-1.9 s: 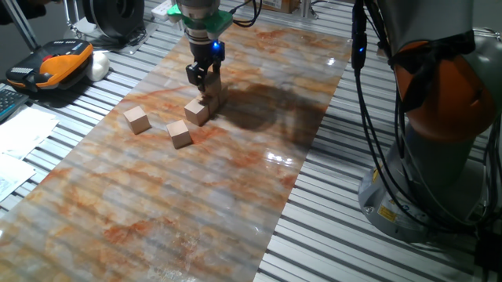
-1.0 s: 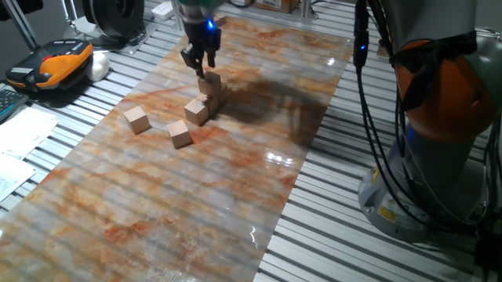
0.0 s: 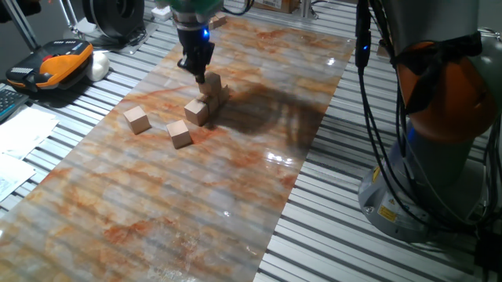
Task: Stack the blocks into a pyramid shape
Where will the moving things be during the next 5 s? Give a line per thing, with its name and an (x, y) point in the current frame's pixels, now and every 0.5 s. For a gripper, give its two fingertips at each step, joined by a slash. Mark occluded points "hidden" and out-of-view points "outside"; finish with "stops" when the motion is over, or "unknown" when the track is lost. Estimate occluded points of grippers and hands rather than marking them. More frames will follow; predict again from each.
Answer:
gripper: (200, 82)/(200, 82) (198, 88)/(198, 88) (197, 98)/(197, 98) (196, 100)/(196, 100) (191, 104)/(191, 104) (186, 111)/(186, 111) (185, 114)/(185, 114) (182, 116)/(185, 114) (179, 118)/(187, 113) stops

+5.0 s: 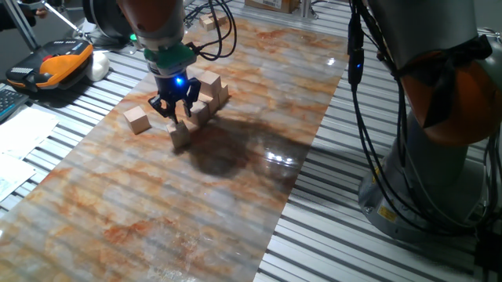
gripper: (176, 120)/(186, 115) (173, 123)/(189, 115) (170, 124)/(188, 116) (168, 126)/(187, 117) (166, 127)/(185, 118) (163, 128)/(186, 118) (162, 130)/(185, 120) (162, 131)/(185, 121) (162, 132)/(184, 122) (165, 133)/(182, 126) (166, 134)/(182, 127)

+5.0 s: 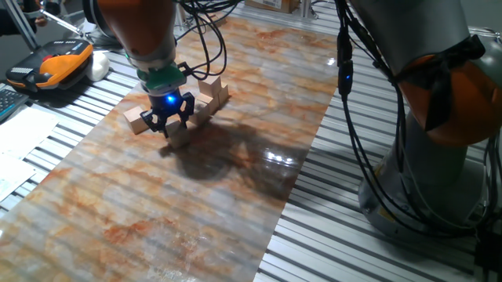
wooden cube: (178, 134) (178, 132) (178, 128) (177, 124) (177, 116) (180, 109) (183, 103) (186, 100) (188, 98) (189, 96) (191, 94)
gripper: (166, 134)/(182, 127) (167, 132)/(182, 125) (168, 126)/(184, 120) (168, 121)/(185, 116) (168, 111)/(186, 108) (172, 106)/(189, 105) (175, 97)/(191, 99) (177, 95)/(193, 97) (182, 91)/(197, 94) (183, 87)/(198, 91) (184, 87)/(198, 91)

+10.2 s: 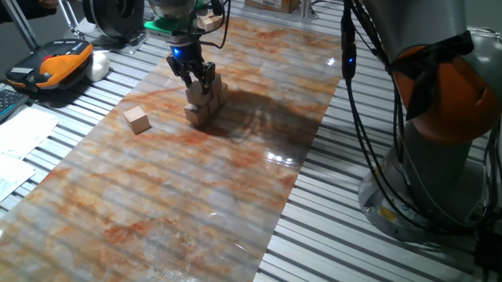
gripper: (192, 88)/(206, 92) (193, 88)/(206, 92) (193, 88)/(206, 93) (193, 88)/(206, 93) (194, 90)/(207, 94) (192, 88)/(206, 93) (193, 88)/(206, 93) (193, 88)/(206, 93) (190, 86)/(208, 93) (188, 85)/(206, 92) (184, 80)/(203, 87)

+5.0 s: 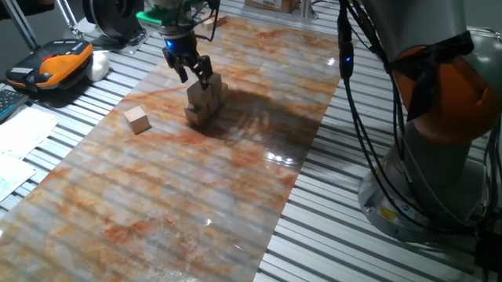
gripper: (186, 80)/(204, 87) (177, 83)/(193, 87) (179, 87)/(186, 88) (180, 91)/(180, 91) (178, 92)/(178, 92) (178, 92)/(178, 92) (178, 92)/(178, 92) (178, 92)/(178, 92) (178, 92)/(178, 92) (176, 93)/(176, 93) (168, 89)/(168, 89)

